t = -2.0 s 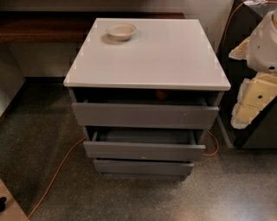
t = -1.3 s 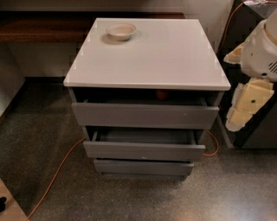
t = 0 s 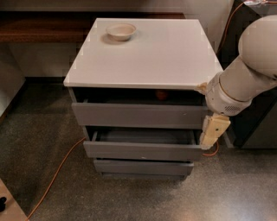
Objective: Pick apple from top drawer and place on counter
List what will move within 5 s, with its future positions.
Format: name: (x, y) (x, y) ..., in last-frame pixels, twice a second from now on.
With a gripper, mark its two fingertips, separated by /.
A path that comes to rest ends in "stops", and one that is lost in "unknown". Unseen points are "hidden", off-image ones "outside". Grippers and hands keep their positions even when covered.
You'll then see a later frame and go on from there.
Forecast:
robot gripper: (196, 88)/(204, 148) (189, 94)/(196, 151) (182, 100)/(188, 153) (176, 104)/(181, 154) (172, 104)/(175, 150) (172, 101)/(174, 144) (173, 98)/(174, 139) (173, 103)/(172, 129) (173, 105)/(171, 125) (173, 108)/(171, 123) (172, 110)/(171, 124)

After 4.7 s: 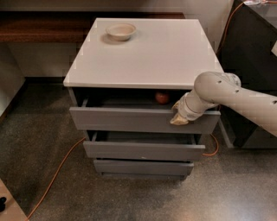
red apple: (162, 97) (162, 99) (162, 100) (163, 101) (162, 101) (164, 104) stops
gray drawer: (145, 112) (145, 114) (145, 115) (145, 116) (145, 116) (145, 118) stops
robot gripper: (173, 108)/(171, 123) (172, 110)/(171, 125) (172, 112)/(171, 126) (172, 114)/(171, 128) (172, 114)/(171, 128) (171, 117)/(170, 130) (169, 117)/(168, 138) (168, 111)/(169, 145) (174, 95)/(174, 146) (168, 104)/(167, 126) (166, 111)/(165, 120)

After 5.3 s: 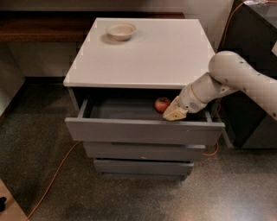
red apple: (163, 105) (163, 105) (164, 105) (163, 106) (163, 106) (164, 108) (164, 114) (165, 116) (164, 118) (165, 123) (165, 123)
gray drawer: (145, 120) (145, 120) (145, 120) (145, 120) (145, 121) (145, 122) (145, 126) (145, 128) (145, 130) (145, 133) (145, 134)
robot gripper: (165, 114)/(165, 118) (167, 114)/(167, 118) (168, 116)/(169, 120) (168, 116)/(169, 120) (168, 118)/(169, 121) (168, 119)/(169, 123) (168, 125)/(169, 129) (167, 127)/(168, 131) (165, 133)/(166, 137) (162, 140)/(163, 144) (158, 144)/(159, 148)

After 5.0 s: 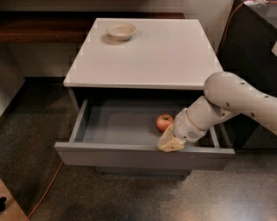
robot gripper: (158, 144)/(159, 148) (156, 137)/(157, 142) (158, 127)/(158, 132) (161, 118)/(159, 130) (168, 107)/(159, 139) (171, 106)/(157, 138) (171, 108)/(154, 138) (170, 109)/(153, 139) (168, 114)/(155, 136) (166, 116)/(157, 133) (166, 113)/(159, 130)

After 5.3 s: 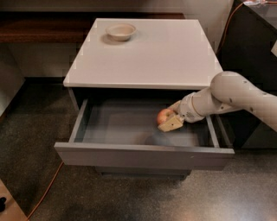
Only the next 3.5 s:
red apple: (167, 118) (170, 111) (173, 104) (175, 95) (176, 83) (176, 71) (171, 65) (168, 64)
robot gripper: (166, 110)/(160, 128) (168, 103)/(163, 122) (170, 95)/(167, 117) (172, 85)/(170, 108) (172, 74)/(172, 95) (171, 63)/(172, 82) (168, 58)/(167, 76) (165, 57)/(164, 75)

